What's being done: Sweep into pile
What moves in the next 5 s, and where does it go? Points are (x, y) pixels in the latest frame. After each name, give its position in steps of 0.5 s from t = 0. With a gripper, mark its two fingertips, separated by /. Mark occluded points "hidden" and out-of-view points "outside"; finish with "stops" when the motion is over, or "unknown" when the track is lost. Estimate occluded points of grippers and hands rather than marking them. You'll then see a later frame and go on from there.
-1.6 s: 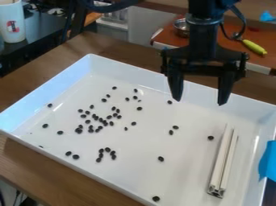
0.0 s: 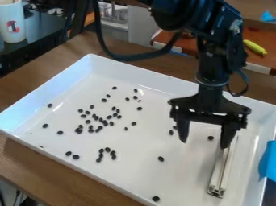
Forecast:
aluminum extrusion bar: (223, 160) (225, 160) (226, 160) (227, 160) (223, 160) (217, 160) (213, 160) (212, 159) (192, 153) (152, 140) (117, 133)
black beans: (108, 125) (109, 125) (110, 125) (111, 125) (110, 125) (110, 125) (109, 125) (109, 125) (108, 125) (105, 124) (98, 122)
black robot gripper: (184, 143)/(223, 149) (195, 143)/(228, 148) (206, 142)/(232, 147) (220, 144)/(232, 146) (213, 143)/(233, 145) (202, 140)/(235, 145) (195, 142)/(233, 148) (197, 149)/(224, 153) (183, 145)/(203, 148) (145, 131)/(164, 134) (112, 122)/(130, 127)

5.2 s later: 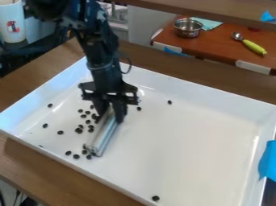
aluminum extrusion bar: (105, 129) (72, 116) (66, 109) (101, 113) (136, 117) (166, 150) (175, 164) (163, 167) (142, 158) (116, 146) (95, 135)
black beans: (94, 121) (75, 116) (63, 113) (62, 114) (62, 114) (62, 114) (62, 114) (61, 114) (61, 114) stops
black robot gripper: (103, 118)/(119, 123) (71, 104)/(88, 110) (66, 98)/(83, 103) (99, 105)/(117, 108) (132, 111)/(151, 113) (160, 140)/(180, 143) (169, 151)/(190, 155) (157, 153)/(177, 158) (139, 143)/(157, 149) (116, 133)/(133, 140) (99, 121)/(114, 128)

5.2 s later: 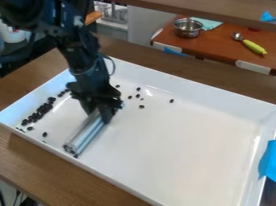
aluminum extrusion bar: (88, 131) (62, 118) (52, 119) (87, 111) (137, 115) (164, 119) (153, 113) (138, 107) (115, 98) (94, 87) (87, 82)
black beans: (59, 113) (55, 113) (52, 117) (51, 119) (51, 119) (51, 119) (51, 119) (50, 118) (47, 117) (46, 117) (45, 117)
white plastic tray: (146, 132) (146, 133) (144, 136) stops
black robot gripper: (92, 117)/(107, 123) (67, 106)/(81, 113) (57, 106)/(73, 113) (89, 99)/(106, 106) (135, 104)/(153, 110) (159, 111)/(177, 116) (149, 104)/(166, 109) (136, 97)/(152, 101) (110, 93)/(126, 93) (84, 90)/(99, 86) (77, 86)/(92, 82)

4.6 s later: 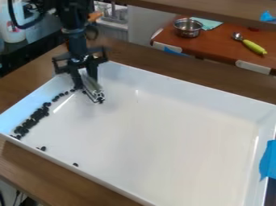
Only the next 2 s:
aluminum extrusion bar: (90, 84) (86, 81) (95, 80) (117, 86) (120, 99)
black robot gripper: (79, 89)/(94, 85) (76, 85)/(91, 81) (85, 83)/(99, 78) (106, 87)/(121, 82) (109, 98)/(123, 91)

